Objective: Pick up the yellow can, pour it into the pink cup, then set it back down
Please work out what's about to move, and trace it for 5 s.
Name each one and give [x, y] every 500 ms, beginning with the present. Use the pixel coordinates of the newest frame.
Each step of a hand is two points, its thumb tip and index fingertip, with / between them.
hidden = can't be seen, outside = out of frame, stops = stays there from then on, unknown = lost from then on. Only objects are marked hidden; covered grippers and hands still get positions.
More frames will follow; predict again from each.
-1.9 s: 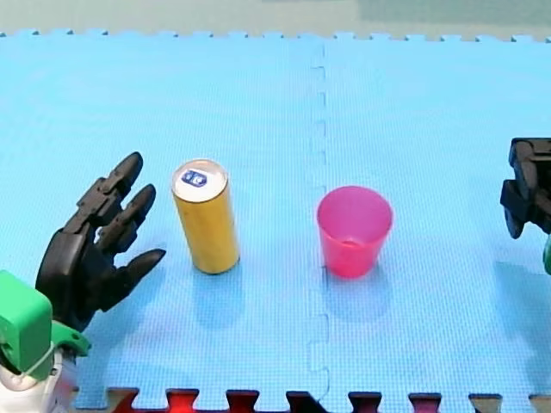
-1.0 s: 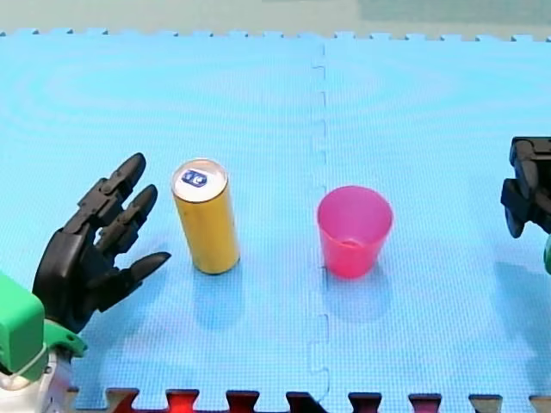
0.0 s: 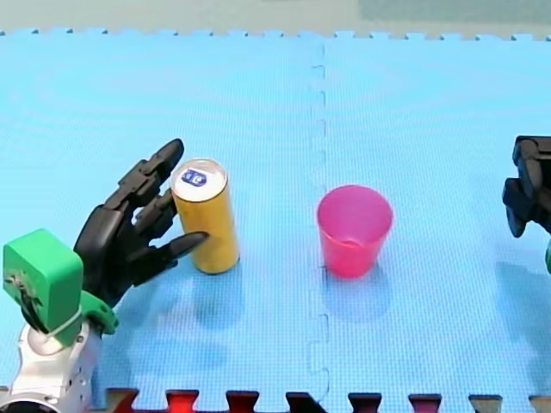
yellow can: [207, 217] [208, 217] [211, 217] [214, 218] [213, 214] [210, 207] [206, 200] [207, 170] [211, 135] [224, 126] [277, 130]
left hand: [206, 235]/[180, 141] [215, 237]/[189, 144] [225, 241]/[201, 149] [234, 245]/[213, 154] [229, 234]/[207, 158] [226, 223]/[201, 165] [223, 214]/[195, 167] [227, 198]/[206, 132] [231, 169]/[220, 89] [244, 161]/[242, 80] [285, 170]/[303, 90]
right hand: [517, 236]/[536, 193] [519, 237]/[539, 194] [521, 237]/[541, 194] [523, 237]/[542, 194] [523, 237]/[542, 194] [523, 237]/[542, 194] [523, 238]/[542, 195] [516, 239]/[535, 196] [508, 238]/[529, 195] [503, 238]/[524, 196] [501, 238]/[521, 195]

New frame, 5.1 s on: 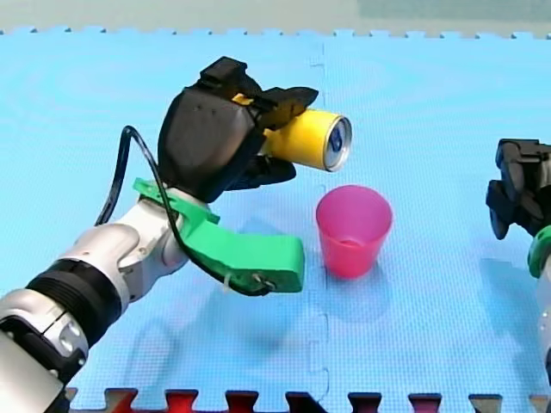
yellow can: [288, 132] [295, 135] [296, 137] [295, 136] [294, 135] [293, 134] [292, 134] [280, 129] [282, 144] [262, 173] [208, 193]
left hand: [294, 172]/[316, 93] [294, 174]/[324, 102] [289, 174]/[325, 109] [288, 172]/[320, 112] [288, 172]/[319, 110] [288, 171]/[318, 109] [288, 171]/[317, 108] [291, 168]/[311, 96] [300, 182]/[300, 94] [278, 202]/[257, 130] [224, 206]/[190, 162]

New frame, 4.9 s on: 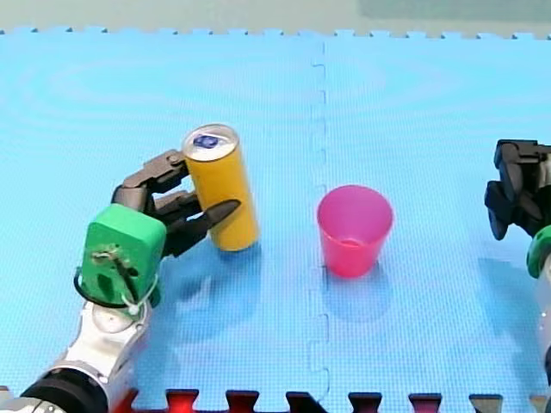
yellow can: [222, 188] [168, 207] [166, 219] [179, 225] [186, 226] [181, 224] stops
left hand: [238, 202]/[207, 155] [183, 216]/[145, 181] [183, 233]/[146, 195] [201, 245]/[164, 194] [210, 250]/[170, 189] [211, 260]/[155, 189] [210, 265]/[142, 187] [209, 266]/[141, 186] [173, 274]/[96, 187] [155, 269]/[85, 177] [144, 260]/[84, 164]
right hand: [499, 238]/[520, 195] [516, 242]/[536, 199] [522, 243]/[541, 200] [523, 243]/[542, 200] [523, 244]/[542, 200] [525, 243]/[544, 200] [526, 243]/[544, 200] [525, 242]/[544, 199] [524, 240]/[543, 197] stops

